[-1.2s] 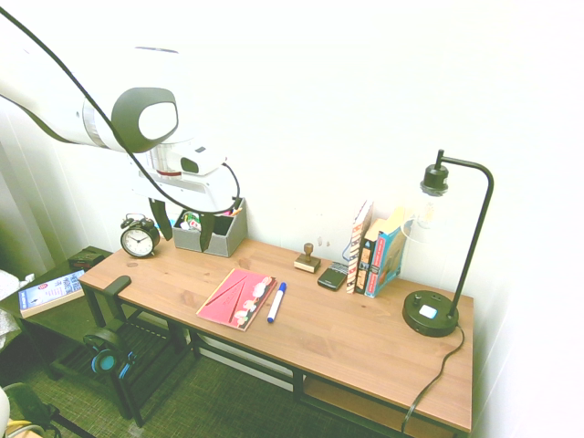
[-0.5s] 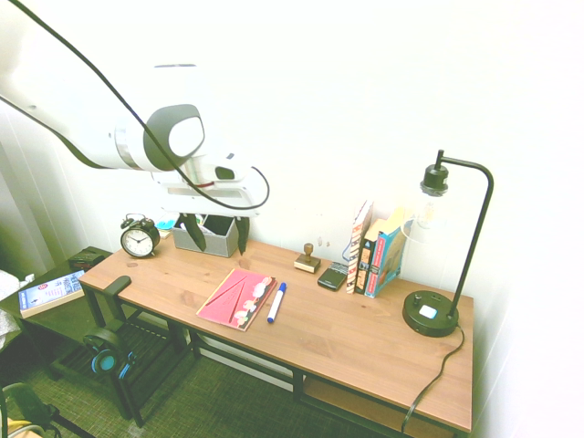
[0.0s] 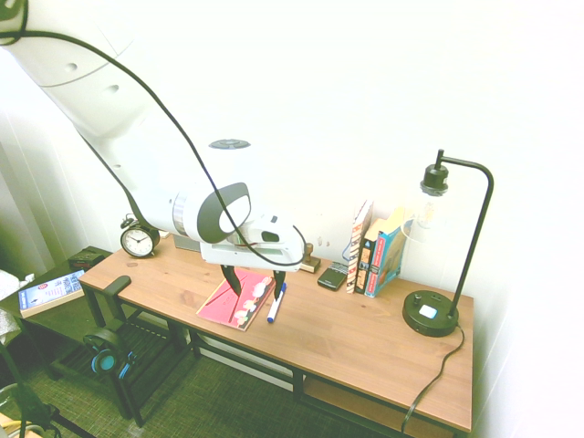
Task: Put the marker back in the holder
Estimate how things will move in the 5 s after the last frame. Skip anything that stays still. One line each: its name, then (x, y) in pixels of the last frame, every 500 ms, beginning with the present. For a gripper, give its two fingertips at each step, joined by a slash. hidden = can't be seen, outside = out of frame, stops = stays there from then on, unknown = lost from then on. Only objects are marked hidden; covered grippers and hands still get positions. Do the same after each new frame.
white marker with blue cap: (276, 302) (276, 302) (276, 302) (277, 303) (279, 304) (223, 244) (193, 213) (189, 208) (195, 216) (201, 220) (206, 229)
gripper: (274, 294)/(240, 289) (281, 309)/(247, 304) (289, 311)/(256, 306) (289, 308)/(270, 304) (283, 306)/(277, 305) (239, 258)/(236, 257) (184, 200)/(183, 199) (187, 213)/(187, 211) (194, 214)/(193, 213) (197, 218)/(196, 213) (208, 212)/(204, 197)

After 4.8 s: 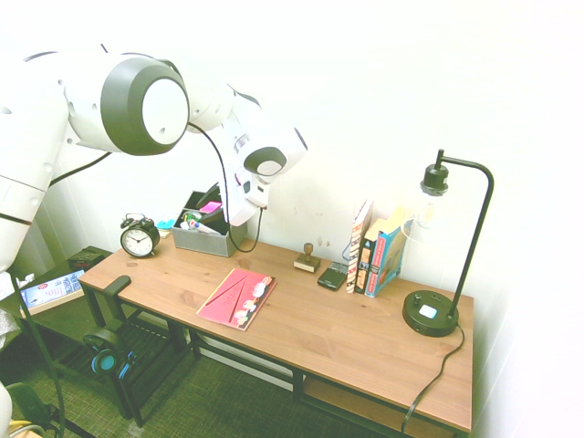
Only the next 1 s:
gripper: (202, 220)/(201, 209) (213, 196)/(199, 179) (212, 196)/(182, 182)

